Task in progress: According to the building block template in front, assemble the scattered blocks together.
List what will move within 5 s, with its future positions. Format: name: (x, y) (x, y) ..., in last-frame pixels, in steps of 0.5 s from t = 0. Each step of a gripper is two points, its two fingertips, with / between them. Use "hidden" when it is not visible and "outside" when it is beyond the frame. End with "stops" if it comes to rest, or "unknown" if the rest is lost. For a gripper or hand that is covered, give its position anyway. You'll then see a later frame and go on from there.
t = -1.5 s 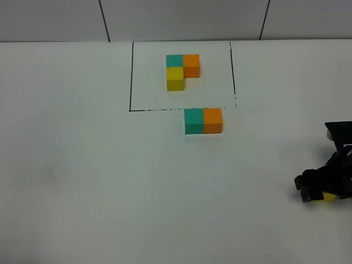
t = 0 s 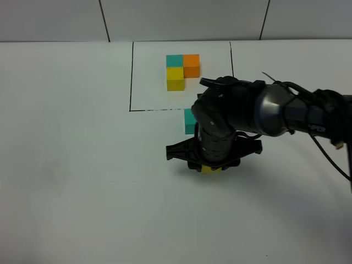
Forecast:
yellow block: (211, 160) (206, 156) (201, 152) (195, 148) (195, 146) (195, 143) (196, 140) (196, 139) stops
black robot gripper: (198, 169)/(225, 168) (193, 166)/(219, 164) (188, 163)/(214, 161) (183, 159)/(208, 157) (183, 158)/(207, 156) (183, 154)/(208, 152) (184, 151)/(208, 149) stops

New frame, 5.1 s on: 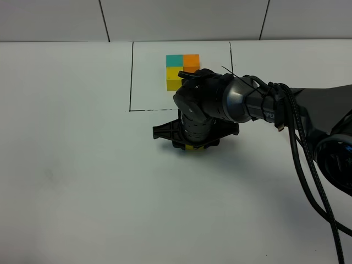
black robot gripper: (183, 148)/(207, 147) (177, 150)/(221, 143) (187, 144)/(242, 134) (260, 113)/(314, 111) (305, 118)/(351, 117) outside outside outside outside outside outside

